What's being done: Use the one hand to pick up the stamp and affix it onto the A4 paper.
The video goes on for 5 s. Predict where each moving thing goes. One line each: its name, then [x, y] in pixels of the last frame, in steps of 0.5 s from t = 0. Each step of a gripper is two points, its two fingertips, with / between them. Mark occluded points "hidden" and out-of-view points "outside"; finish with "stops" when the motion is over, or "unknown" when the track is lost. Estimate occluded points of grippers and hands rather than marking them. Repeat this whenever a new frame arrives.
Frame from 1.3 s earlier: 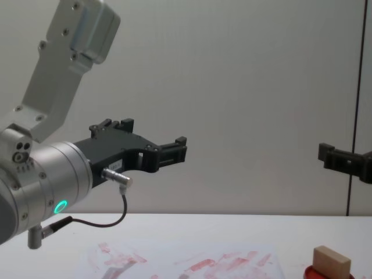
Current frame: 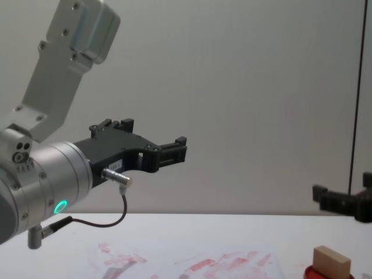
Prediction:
wooden block stamp: [331, 264] [331, 264] [331, 264] [331, 264] [317, 251] [303, 238] [288, 232] [269, 256] [269, 261] [269, 267] [273, 270]
right gripper: [317, 193]/[367, 180] [314, 231]/[362, 214] [312, 254]/[358, 237] [316, 264]/[346, 253] [305, 249]/[329, 240] [294, 234]/[313, 227] [281, 228]/[295, 221] [261, 252]/[275, 245] [261, 258]/[275, 251] [261, 263]/[275, 256] [265, 267]/[279, 260]

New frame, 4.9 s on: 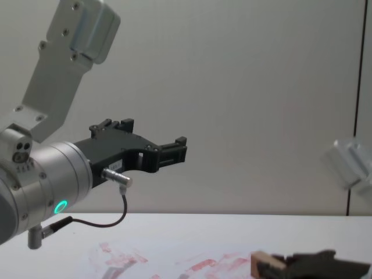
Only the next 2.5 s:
wooden block stamp: [269, 271] [287, 267] [305, 264] [320, 261] stops
right gripper: [261, 268]/[275, 260] [279, 265]/[293, 257] [298, 261]/[311, 254] [310, 254]/[327, 246] [298, 229]/[333, 219] [291, 214]/[337, 202]

